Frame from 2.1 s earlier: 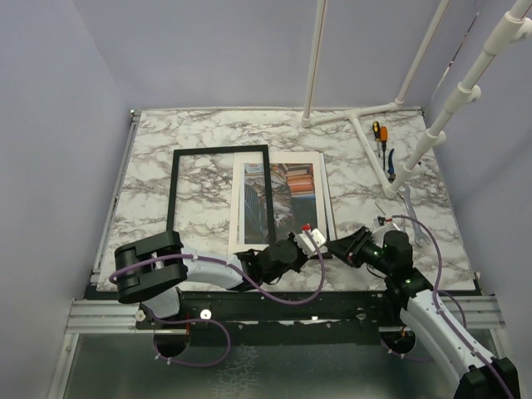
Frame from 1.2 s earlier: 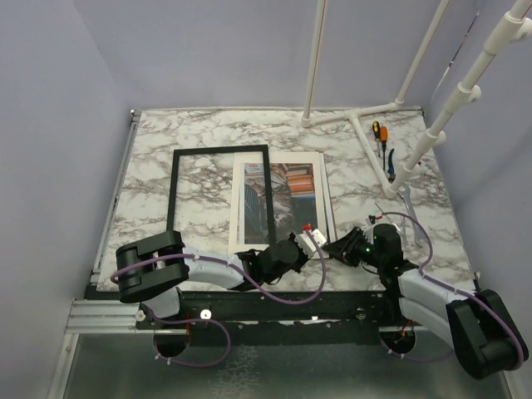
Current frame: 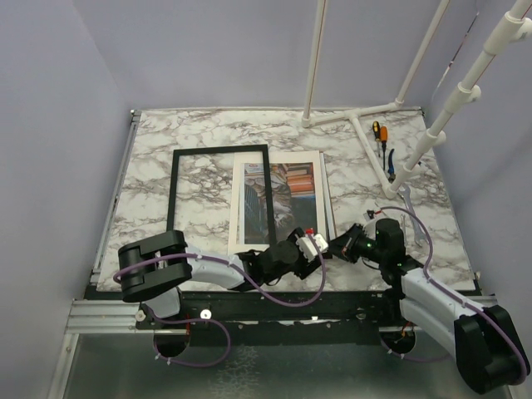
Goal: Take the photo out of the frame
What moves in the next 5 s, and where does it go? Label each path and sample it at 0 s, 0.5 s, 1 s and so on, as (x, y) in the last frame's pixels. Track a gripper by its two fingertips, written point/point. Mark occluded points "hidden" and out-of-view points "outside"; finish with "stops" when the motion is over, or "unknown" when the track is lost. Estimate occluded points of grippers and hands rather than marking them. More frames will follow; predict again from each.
cat photo print: (285, 204) (285, 204) (285, 204) (285, 204) (285, 204) (285, 204) (285, 204) (285, 204) (286, 203) (292, 203) (312, 203)
robot's left gripper: (308, 243)/(319, 260) (307, 245)/(314, 255) (310, 245)/(311, 247) stops
robot's right gripper: (322, 246)/(322, 246) (321, 243)/(321, 244) (320, 240)/(321, 243) (332, 236)/(337, 242) (330, 253)/(340, 263) (328, 250)/(338, 259) (328, 249)/(337, 258) (328, 247)/(335, 253) (326, 243)/(328, 244) (339, 235)/(339, 235) (367, 215)/(367, 215)

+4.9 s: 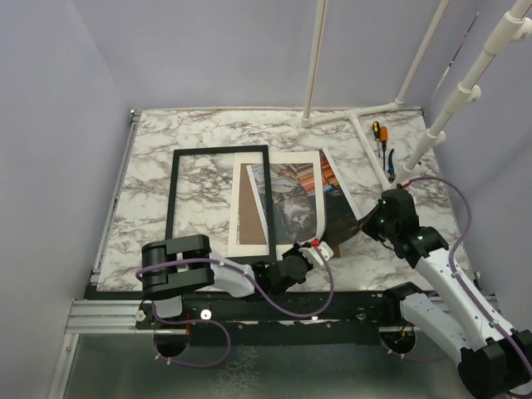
cat photo print: (304, 203) (352, 203) (388, 198) (393, 195) (393, 194) (385, 196) (382, 198) (383, 198) (385, 196) (388, 196) (391, 196)
black picture frame: (220, 204) (220, 205) (220, 206) (221, 207) (221, 207) (221, 207) (221, 207) (218, 211) (251, 202) (267, 206) (283, 207)
white mat board: (278, 203) (282, 203) (288, 205) stops
robot's left gripper: (309, 246)/(309, 246) (314, 248)/(314, 248) (328, 250)/(328, 250) (320, 238)/(335, 256) (277, 199)/(302, 203) (262, 205)/(282, 203) (262, 206)/(271, 205) (266, 204)/(268, 204) (294, 191)/(296, 190) (314, 201)/(316, 201) (333, 198)/(335, 197)
robot's right gripper: (359, 223)/(359, 223) (410, 178)/(410, 178) (445, 159)/(445, 159) (442, 152)/(442, 152) (424, 147)/(424, 147) (420, 150)/(420, 150) (417, 152)/(417, 152) (419, 152)/(419, 152) (422, 153)/(422, 153) (426, 153)/(426, 153) (428, 154)/(428, 154)

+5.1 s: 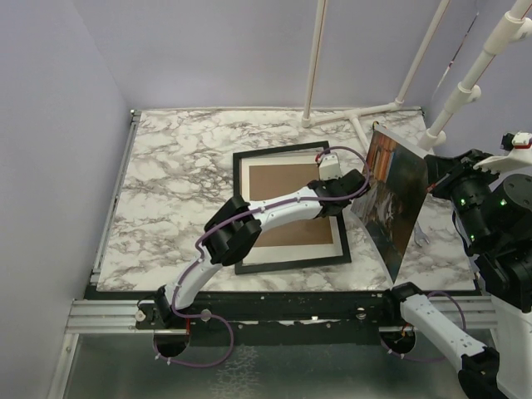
cat photo print: (391, 196) (403, 195) (388, 177) (326, 168) (280, 182) (284, 205) (285, 209) stops
robot's left gripper: (335, 198)/(337, 198) (325, 197)/(345, 194) (252, 167)/(271, 160) (201, 171)/(220, 162) (184, 172)/(205, 163) (186, 179)/(206, 170) (191, 181)/(212, 173) (192, 178)/(218, 168) (193, 195)/(216, 185) (174, 193)/(200, 182) (164, 193)/(191, 181)
robot's right gripper: (429, 154)/(429, 154) (446, 143)/(446, 143) (397, 117)/(397, 117) (320, 78)/(320, 78) (313, 132)/(313, 132) (317, 153)/(317, 153) (320, 153)/(335, 160) (324, 162)/(343, 162) (344, 171)/(371, 172) (369, 176)/(395, 182) (375, 184)/(403, 191)

